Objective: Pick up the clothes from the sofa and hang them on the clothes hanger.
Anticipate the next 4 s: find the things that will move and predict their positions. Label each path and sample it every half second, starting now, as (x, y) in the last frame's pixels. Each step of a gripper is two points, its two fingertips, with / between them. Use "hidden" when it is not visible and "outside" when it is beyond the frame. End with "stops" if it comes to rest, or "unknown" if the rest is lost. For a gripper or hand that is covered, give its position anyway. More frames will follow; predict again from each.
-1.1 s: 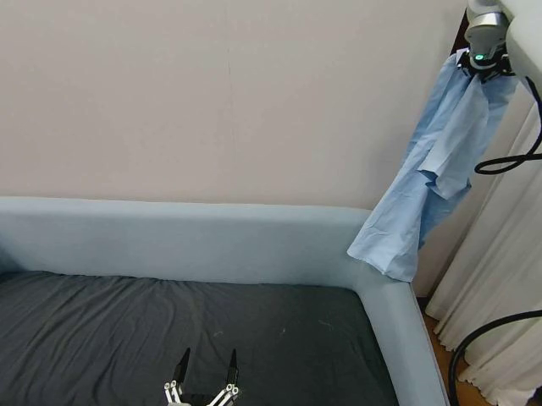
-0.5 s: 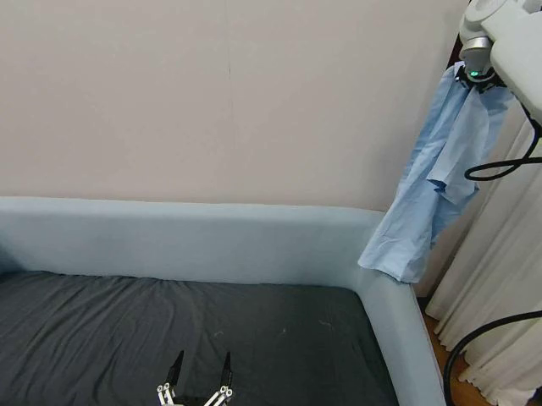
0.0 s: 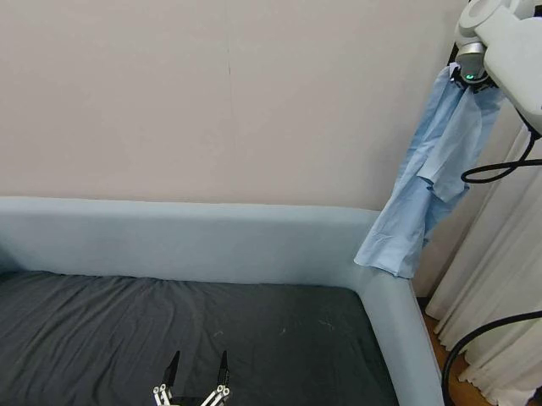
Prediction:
robot's left gripper: (179, 354)/(222, 354) (181, 356)/(224, 355) (186, 357)/(229, 358) (187, 357)/(231, 358) (192, 355)/(234, 356) (193, 354)/(235, 354) (194, 356)/(236, 355) (187, 357)/(230, 357) (185, 356)/(227, 356)
robot's right gripper: (475, 88)/(473, 87) (481, 86)/(456, 84) (491, 82)/(442, 81) (496, 112)/(445, 122) outside/(488, 171) (524, 133)/(473, 145) (507, 165)/(464, 165) (492, 236)/(451, 233) (492, 292)/(446, 292)

